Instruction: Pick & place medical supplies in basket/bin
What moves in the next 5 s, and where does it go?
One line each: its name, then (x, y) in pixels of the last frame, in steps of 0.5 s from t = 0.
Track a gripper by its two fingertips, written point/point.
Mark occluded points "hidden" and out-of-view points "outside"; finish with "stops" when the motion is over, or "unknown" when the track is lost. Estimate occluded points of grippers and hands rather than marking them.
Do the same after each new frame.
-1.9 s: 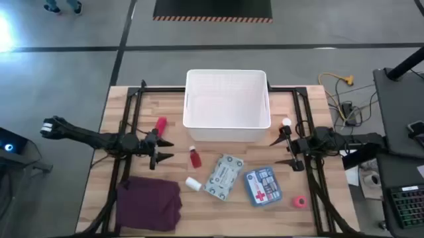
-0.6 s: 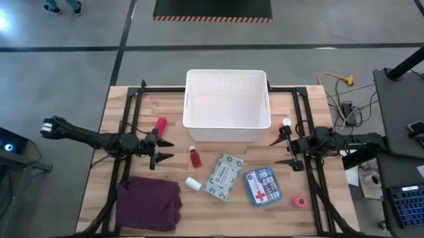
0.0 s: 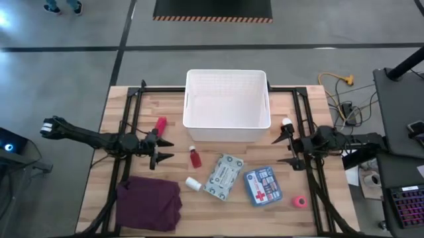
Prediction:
dark pink bandage roll: (160, 127) (160, 127) (160, 127) (160, 127) (160, 127) (160, 127) (160, 127) (160, 126) (165, 112) (183, 95) (218, 94)
robot's left gripper: (174, 146)/(174, 155) (172, 130)/(171, 135) (168, 110)/(167, 115) (146, 114)/(155, 118) (150, 121)/(158, 122) (155, 125)/(162, 128) (155, 124)/(164, 128) (154, 126)/(162, 130) (159, 124)/(163, 126) (178, 85)/(181, 87) (207, 83)/(214, 89)
robot's right gripper: (278, 159)/(273, 144) (286, 140)/(283, 124) (285, 138)/(283, 123) (285, 135)/(282, 120) (282, 136)/(280, 122) stops

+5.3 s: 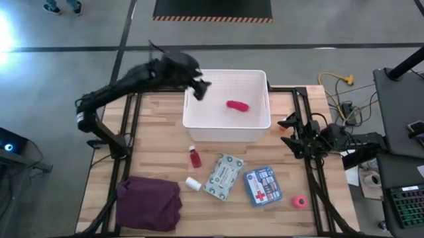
orange pill bottle: (285, 124) (285, 124) (285, 124) (285, 124) (285, 124) (285, 124) (285, 124) (285, 124) (285, 124) (286, 124) (275, 116)
robot's left gripper: (202, 75)/(210, 83) (189, 78)/(195, 87) (174, 83)/(177, 89) (173, 85)/(175, 90) (173, 87)/(176, 93) (174, 87)/(177, 93) (176, 91)/(178, 99) (175, 95)/(177, 104) stops
robot's right gripper: (281, 137)/(278, 123) (296, 126)/(288, 115) (298, 105)/(292, 100) (288, 107)/(300, 103) (288, 133)/(301, 132) (280, 126)/(292, 126) (279, 123)/(292, 122) (278, 124)/(292, 125) (277, 123)/(291, 126) (283, 124)/(292, 125) (282, 124)/(290, 125)

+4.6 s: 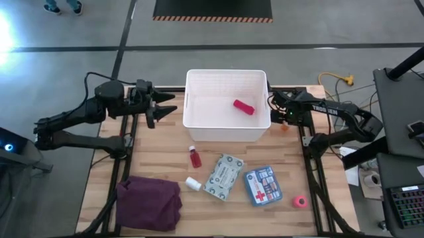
orange pill bottle: (286, 124) (272, 114) (258, 104) (244, 95) (223, 122) (208, 125) stops
robot's left gripper: (175, 96)/(177, 106) (174, 96)/(176, 105) (174, 96)/(176, 105) (174, 96)/(176, 105) (174, 100)/(176, 108) (170, 112)/(176, 116) (175, 146)/(183, 147) (188, 157)/(199, 158) (189, 161)/(200, 160) (186, 162)/(197, 161) (182, 157)/(192, 157)
robot's right gripper: (283, 124)/(292, 125) (281, 123)/(288, 124) (283, 91)/(289, 93) (243, 97)/(249, 96) (227, 109)/(237, 104) (244, 93)/(259, 88) (268, 95)/(284, 90) (275, 95)/(290, 88) (284, 92)/(300, 85) (286, 95)/(302, 89) (278, 97)/(294, 90)

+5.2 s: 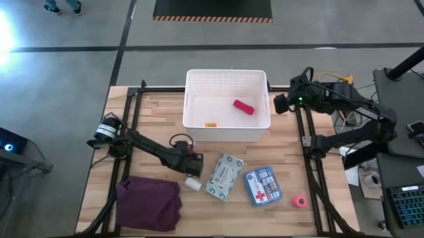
red bottle with white cap: (191, 153) (188, 153) (182, 155) (197, 114) (207, 102) (216, 107) (219, 108) (219, 108) (219, 108) (220, 108) (223, 107)
white pill bottle: (193, 184) (193, 184) (193, 184) (193, 184) (193, 184) (193, 184) (193, 184) hidden hidden (204, 141) (201, 123)
robot's left gripper: (183, 157)/(193, 157) (184, 156)/(190, 157) (178, 161)/(184, 162) (194, 118)/(200, 121) (197, 99)/(207, 105) (193, 164)/(193, 179) (193, 177)/(190, 191) (193, 177)/(191, 189) (192, 177)/(190, 183) (200, 122)/(202, 129) (205, 82)/(212, 93)
robot's right gripper: (276, 97)/(292, 91) (276, 97)/(291, 91) (275, 96)/(290, 90) (272, 97)/(286, 90) (270, 100)/(284, 93) (270, 100)/(284, 93) (269, 103)/(282, 96) stops

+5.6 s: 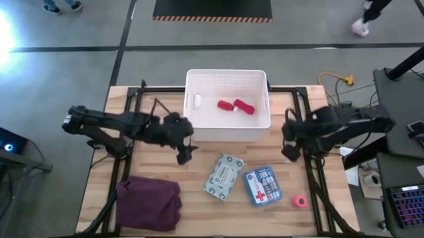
bright pink tape roll: (300, 202) (300, 202) (300, 202) hidden hidden hidden hidden hidden (264, 110) (248, 100) (230, 113)
robot's left gripper: (193, 133)/(197, 146) (188, 141)/(193, 153) (171, 139)/(176, 150) (160, 134)/(165, 145) (161, 132)/(166, 143) (162, 134)/(168, 144) (162, 134)/(168, 144) (164, 134)/(170, 144) (167, 134)/(173, 144) (172, 135)/(179, 143) (178, 132)/(183, 140)
robot's right gripper: (286, 154)/(295, 142) (294, 186)/(303, 176) (294, 204)/(307, 199) (292, 214)/(304, 211) (292, 210)/(303, 207) (290, 206)/(301, 204) (292, 201)/(300, 198) (286, 186)/(286, 186) (263, 121)/(264, 121) (241, 99)/(245, 98) (227, 108)/(235, 103)

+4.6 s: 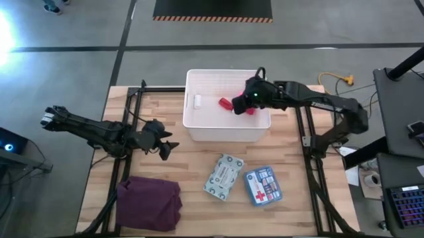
bright pink tape roll: (244, 97) (226, 117) (227, 124) hidden hidden hidden hidden hidden hidden hidden hidden
blue first aid kit: (262, 186) (262, 186) (262, 186) (262, 186) (262, 186) (261, 188) (257, 191) (252, 196) (247, 203) (243, 205) (242, 203)
robot's left gripper: (172, 135)/(179, 143) (180, 127)/(184, 134) (186, 103)/(190, 108) (184, 127)/(189, 134) (180, 146)/(184, 154) (181, 161)/(185, 168) (193, 176)/(196, 181) (206, 194)/(208, 197) (208, 207)/(208, 207) (218, 218)/(218, 218) (220, 203)/(220, 203)
robot's right gripper: (239, 100)/(244, 98) (225, 112)/(231, 105) (231, 106)/(237, 95) (264, 145)/(271, 135) (275, 173)/(284, 168) (271, 182)/(278, 180) (265, 185)/(270, 183) (262, 188)/(266, 184) (255, 194)/(260, 190) (237, 206)/(241, 200) (240, 201)/(244, 194)

